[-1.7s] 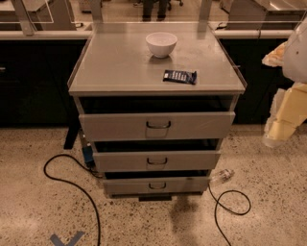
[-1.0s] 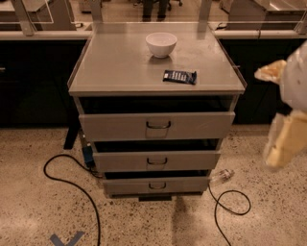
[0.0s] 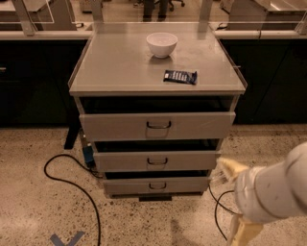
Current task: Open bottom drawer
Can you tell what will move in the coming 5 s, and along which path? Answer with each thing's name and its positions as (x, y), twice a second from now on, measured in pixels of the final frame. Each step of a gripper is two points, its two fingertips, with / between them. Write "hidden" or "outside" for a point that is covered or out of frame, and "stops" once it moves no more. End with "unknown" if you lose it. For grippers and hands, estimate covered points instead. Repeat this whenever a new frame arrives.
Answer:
white robot gripper with yellow fingers: (218, 160)/(230, 244) (221, 166)/(235, 244) (230, 153)/(242, 224) (232, 142)/(241, 199) (227, 153)/(235, 203) (219, 174)/(227, 221) (211, 195)/(219, 239) (206, 198)/(215, 242) (195, 196)/(205, 238) (187, 195)/(198, 235) (183, 192)/(190, 232)

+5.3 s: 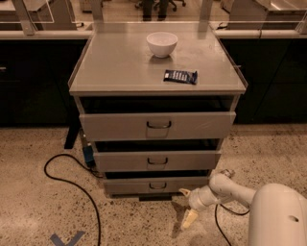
white robot gripper with yellow fingers: (179, 190)/(183, 228) (181, 189)/(182, 227) (185, 187)/(186, 227) (189, 187)/(190, 228) (189, 190)/(190, 231) (184, 184)/(182, 222) (184, 180)/(180, 218) (185, 177)/(179, 214) (185, 174)/(177, 209) (185, 174)/(177, 209) (183, 172)/(176, 204)

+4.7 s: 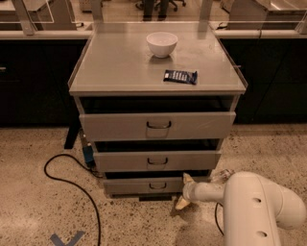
gray drawer with black handle: (156, 182) (156, 182) (156, 182) (156, 182) (156, 183) (156, 183) (157, 184) (157, 186) (157, 187) stops
white robot gripper with yellow fingers: (184, 173)/(177, 208) (183, 172)/(175, 202) (181, 172)/(175, 196) (179, 174)/(175, 190) (179, 176)/(176, 187) (179, 177)/(176, 187) (180, 177)/(177, 187) (181, 179)/(179, 187) (181, 182)/(180, 190) (181, 184)/(180, 192) (184, 178)/(179, 200)

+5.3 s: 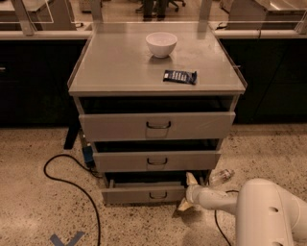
gray drawer with black handle: (157, 189) (157, 189) (157, 189) (157, 189) (157, 190) (157, 190) (157, 190) (157, 191) (158, 194) (156, 198) (156, 201)
white robot gripper with yellow fingers: (187, 173)/(179, 209) (188, 173)/(179, 209) (187, 175)/(179, 208) (185, 179)/(179, 202) (184, 183)/(180, 197) (184, 184)/(180, 195) (184, 184)/(180, 196) (184, 186)/(181, 197) (185, 191)/(182, 202) (184, 197)/(181, 209) (185, 202)/(182, 213)

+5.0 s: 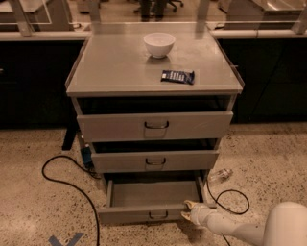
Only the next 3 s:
gray drawer with black handle: (156, 201) (158, 202) (158, 204) (158, 207) stops
white robot gripper with yellow fingers: (185, 202)/(182, 213) (186, 204)/(183, 215) (187, 208)/(184, 220) (188, 214)/(184, 226) (189, 218)/(185, 230) stops

